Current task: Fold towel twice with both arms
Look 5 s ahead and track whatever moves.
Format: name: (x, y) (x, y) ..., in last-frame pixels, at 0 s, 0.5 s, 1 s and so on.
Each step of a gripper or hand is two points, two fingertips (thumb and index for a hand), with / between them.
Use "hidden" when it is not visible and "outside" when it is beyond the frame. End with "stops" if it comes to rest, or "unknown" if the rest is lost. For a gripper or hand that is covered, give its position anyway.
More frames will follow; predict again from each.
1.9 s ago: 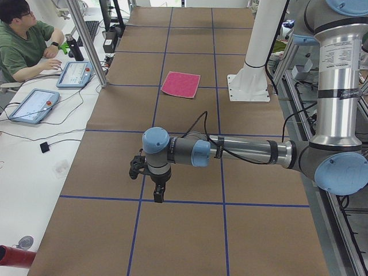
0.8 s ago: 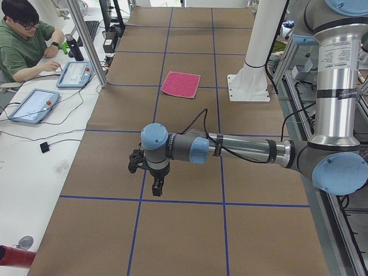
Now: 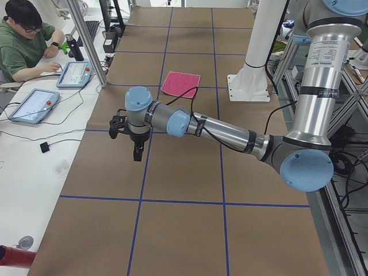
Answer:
robot's left gripper: (139, 160)/(142, 142) (148, 133)/(147, 117) (165, 111)/(161, 97) (177, 97)/(171, 85) (188, 95)/(182, 84) (194, 95)/(189, 84) (194, 97)/(189, 87) (193, 97)/(189, 88) (193, 98)/(189, 89) stops
robot's right gripper: (170, 5)/(171, 1) (169, 8)/(171, 5) (168, 13)/(171, 11) (167, 27)/(172, 25) (171, 35)/(176, 34) (174, 39)/(178, 37) stops

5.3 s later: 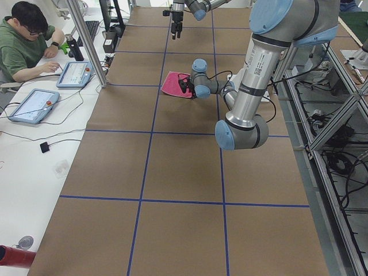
robot's right gripper: (174, 39)/(179, 38) (176, 41)/(180, 40) (184, 52)/(187, 50) (189, 63)/(193, 60) (192, 70)/(196, 68) (193, 73)/(197, 70) (193, 75)/(197, 72) (194, 76)/(197, 73) stops

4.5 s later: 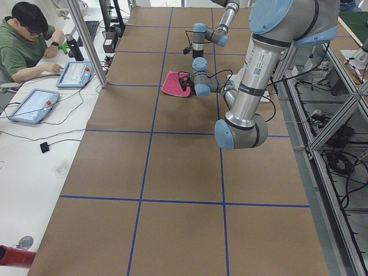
pink and grey towel: (181, 85) (181, 85) (181, 84) (181, 83) (181, 83) (179, 82) (177, 82) (175, 82) (173, 82) stops
robot's left gripper: (192, 92)/(192, 92) (192, 92)/(192, 92) (192, 92)/(192, 92) (192, 89)/(192, 89) (192, 86)/(192, 86) (190, 82)/(190, 82) (184, 82)/(183, 81) (177, 84)/(177, 84) (174, 83)/(174, 83) (171, 85)/(171, 85) (170, 86)/(170, 85)
robot's right gripper: (195, 76)/(198, 74) (196, 77)/(198, 75) (197, 76)/(197, 76) (197, 75)/(198, 74) (197, 74)/(197, 74) (193, 72)/(193, 72) (189, 70)/(189, 70) (186, 69)/(186, 69) (180, 69)/(180, 69) (177, 68)/(177, 68) (176, 69)/(177, 69)

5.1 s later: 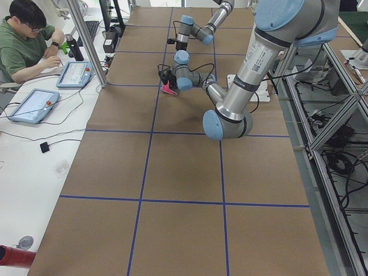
robot's left gripper: (170, 85)/(170, 85) (169, 85)/(169, 85) (168, 87)/(167, 87) (167, 88)/(167, 88) (167, 88)/(167, 88) (168, 89)/(165, 84) (166, 89)/(160, 78) (163, 88)/(157, 77) (159, 89)/(153, 77) stops
robot's right gripper: (176, 69)/(177, 69) (176, 69)/(176, 69) (176, 69)/(176, 69) (176, 69)/(176, 69) (176, 69)/(176, 69) (173, 68)/(177, 68) (171, 65)/(177, 64) (173, 65)/(179, 64) (176, 68)/(182, 67) (178, 71)/(185, 70) (175, 72)/(182, 70)

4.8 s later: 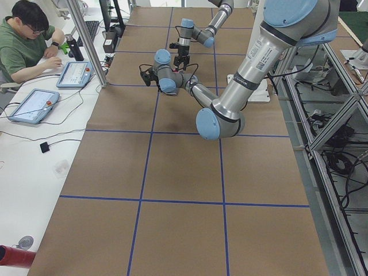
robot's left gripper: (159, 90)/(152, 79) (159, 90)/(152, 79) (159, 90)/(152, 79) (159, 91)/(152, 80) (159, 92)/(152, 81) (159, 92)/(152, 80) (162, 90)/(154, 79) (171, 91)/(164, 80) (178, 94)/(171, 84) (180, 95)/(174, 86) (179, 94)/(174, 87)
robot's right gripper: (177, 71)/(184, 70) (174, 72)/(181, 71) (173, 73)/(181, 71) (170, 74)/(177, 73) (163, 72)/(171, 71) (158, 70)/(166, 68) (153, 63)/(161, 62) (151, 59)/(159, 58) stops

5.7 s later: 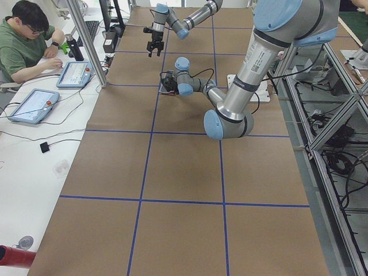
pink and grey towel: (169, 83) (168, 83) (167, 83) (165, 83) (161, 82) (158, 81) (155, 83) stops
hand on the left: (45, 53)/(45, 57) (45, 53)/(45, 57) (45, 53)/(45, 57) (45, 53)/(45, 57) (45, 53)/(45, 57) (45, 53)/(45, 57) (45, 53)/(45, 57) (46, 51)/(46, 55) (48, 48)/(47, 52) (51, 47)/(50, 52) (53, 47)/(53, 52)
hand on the right: (59, 63)/(62, 64) (58, 62)/(61, 64) (57, 61)/(59, 63) (56, 60)/(58, 62) (57, 61)/(60, 62) (59, 61)/(61, 63) (58, 59)/(61, 59) (57, 54)/(60, 54) (55, 49)/(58, 49) (54, 48)/(57, 48) (52, 47)/(57, 48)
robot's left gripper: (175, 93)/(172, 89) (172, 91)/(172, 91) (167, 90)/(167, 90) (158, 86)/(158, 86) (149, 81)/(149, 81) (143, 78)/(143, 78) (139, 75)/(139, 75) (132, 77)/(129, 68) (129, 77)/(123, 65) (133, 87)/(128, 75) (133, 90)/(128, 77)
robot's right gripper: (150, 57)/(158, 56) (151, 57)/(159, 56) (151, 56)/(159, 56) (152, 56)/(160, 56) (153, 55)/(160, 55) (154, 54)/(161, 54) (155, 53)/(162, 53) (156, 53)/(163, 53) (159, 59)/(166, 59) (163, 70)/(170, 69) (165, 76)/(173, 74)

